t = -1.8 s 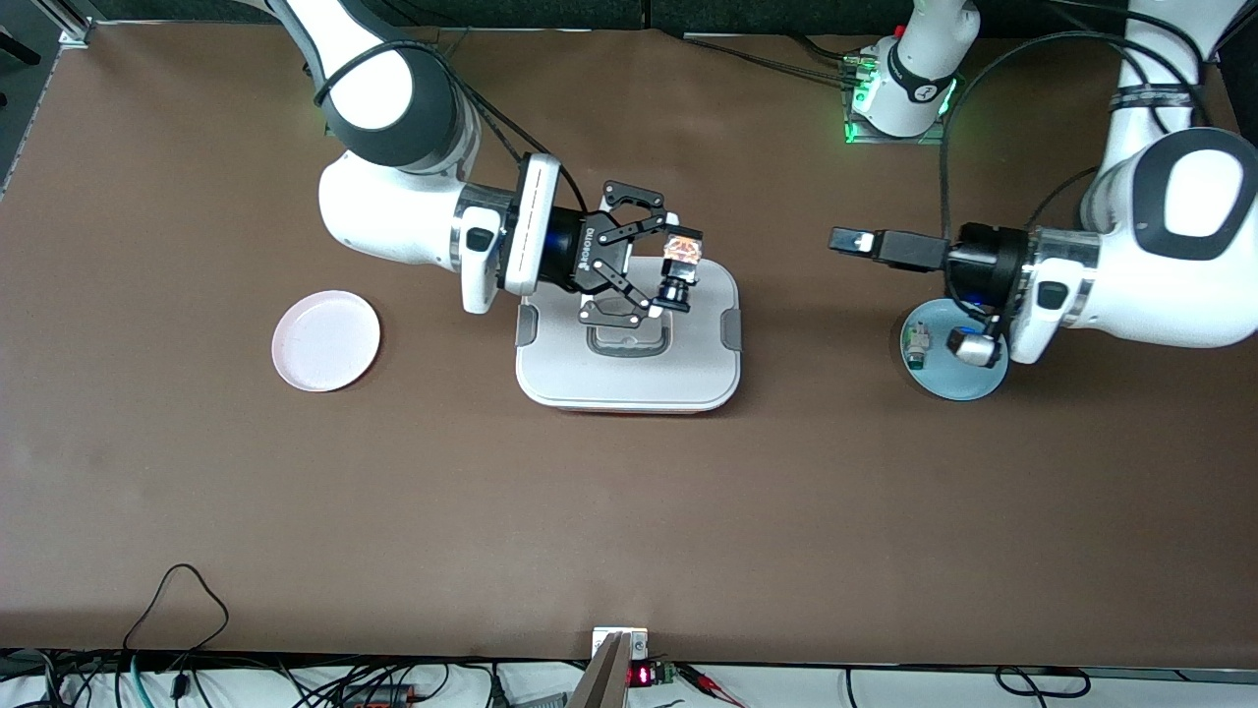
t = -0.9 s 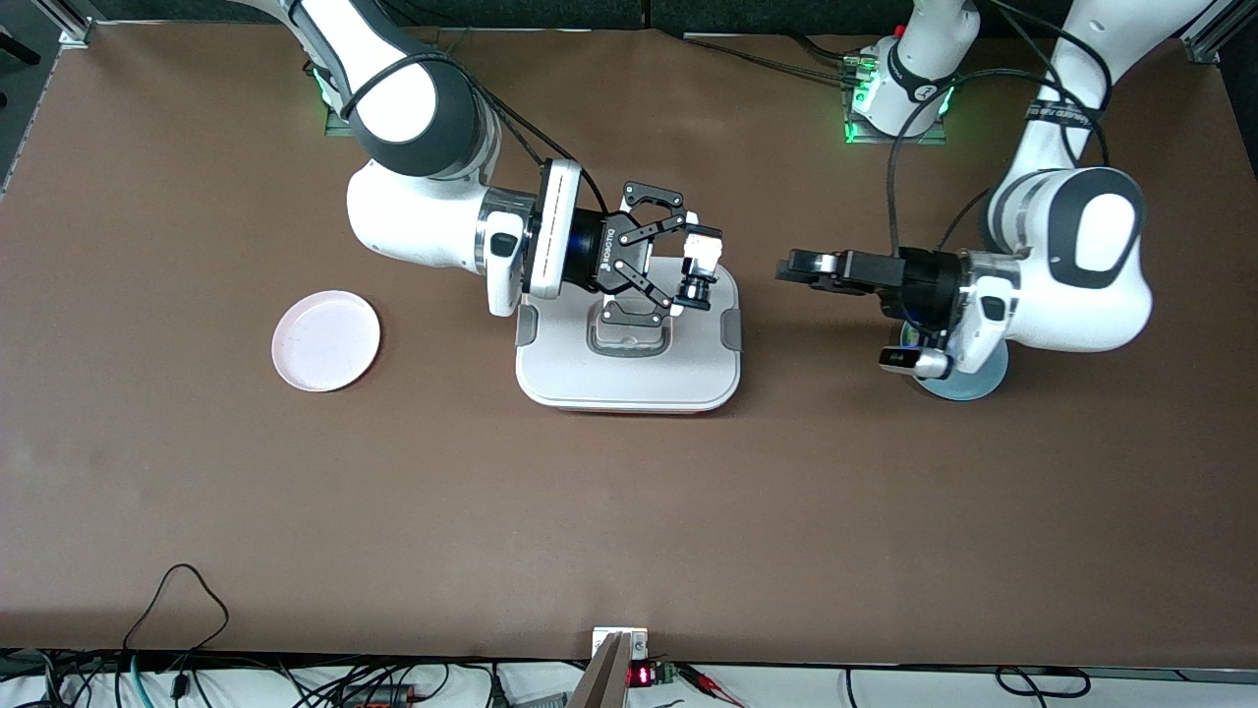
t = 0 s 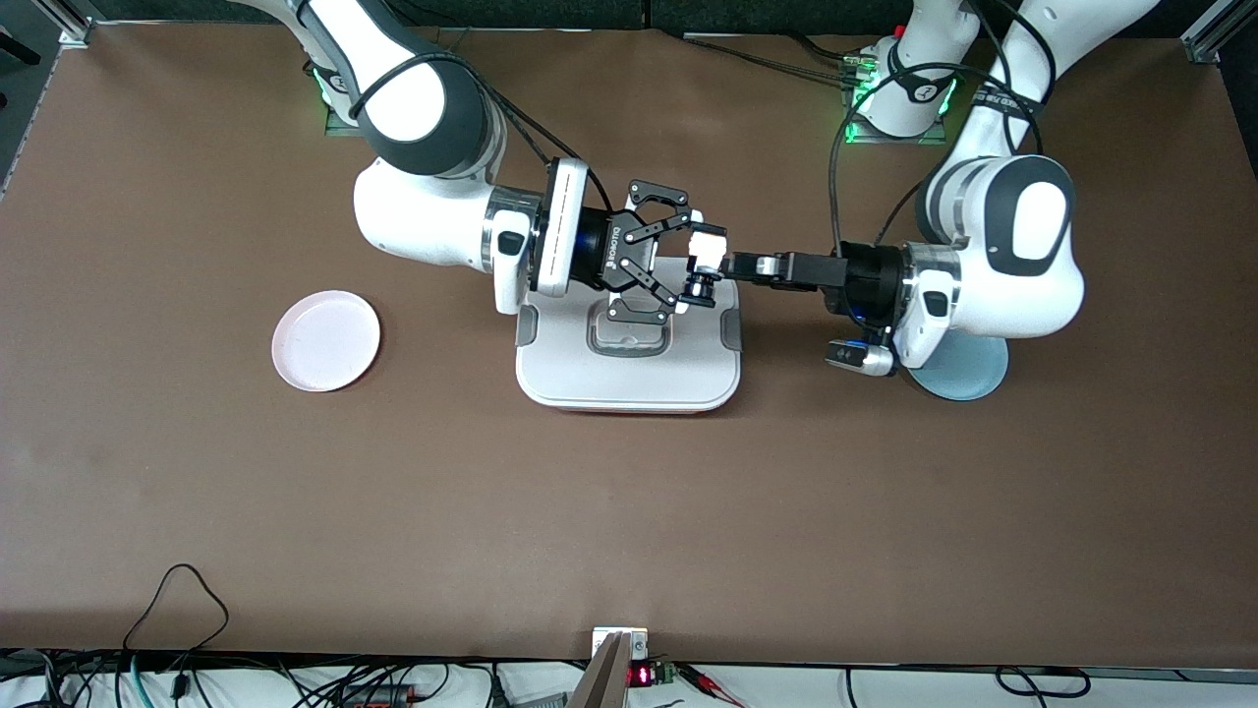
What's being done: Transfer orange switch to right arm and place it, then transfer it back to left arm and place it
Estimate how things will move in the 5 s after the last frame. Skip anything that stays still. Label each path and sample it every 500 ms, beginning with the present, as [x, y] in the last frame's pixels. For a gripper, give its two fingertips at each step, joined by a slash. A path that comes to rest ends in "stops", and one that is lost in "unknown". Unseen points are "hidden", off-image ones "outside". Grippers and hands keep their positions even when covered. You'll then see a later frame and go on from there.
orange switch: [704, 267] [708, 267] [708, 267] [708, 267] [710, 267] [710, 267] [716, 272] [725, 273] [791, 267] [859, 262] [912, 278]
robot's left gripper: [731, 264]/[717, 269] [701, 257]/[693, 261] [700, 246]/[693, 251] [701, 240]/[699, 244] [702, 241]/[701, 244] [703, 241]/[701, 243] [709, 245]/[707, 247] [718, 248]/[719, 252] [787, 235]/[794, 246] [871, 240]/[877, 259] [938, 270]/[936, 291]
robot's right gripper: [712, 301]/[724, 238] [716, 300]/[727, 238] [716, 301]/[727, 239] [716, 302]/[727, 239] [718, 301]/[729, 239] [719, 301]/[730, 239] [710, 311]/[726, 228] [710, 311]/[725, 229] [660, 346]/[680, 265] [545, 387]/[567, 312] [461, 393]/[488, 327]

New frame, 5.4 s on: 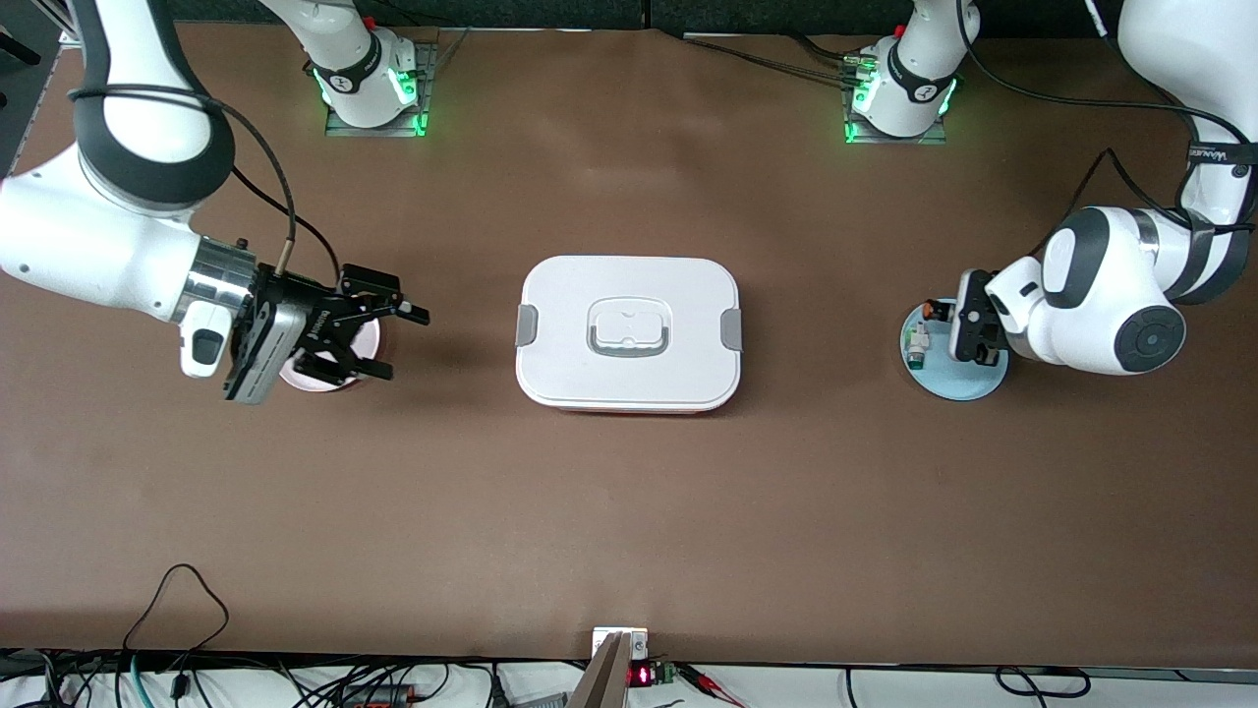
orange switch: [940, 311] [950, 327] [960, 344] stops
robot's left gripper: [963, 306]/[960, 325] [985, 327]/[983, 345] [980, 341]/[979, 359] [978, 345]/[977, 362] [977, 333]/[975, 373] [1012, 328]/[1015, 381] [1026, 321]/[1057, 376] [1042, 292]/[1109, 326] [1042, 271]/[1119, 276] [1042, 254]/[1120, 258] [1054, 252]/[1133, 257]
robot's right gripper: [387, 370]/[422, 321] [333, 319]/[386, 300] [218, 262]/[291, 263] [105, 264]/[180, 279] [56, 276]/[135, 287] [71, 261]/[148, 271] [67, 254]/[140, 264] [66, 259]/[139, 269] [55, 259]/[128, 269] [80, 268]/[154, 275] [71, 261]/[147, 264]

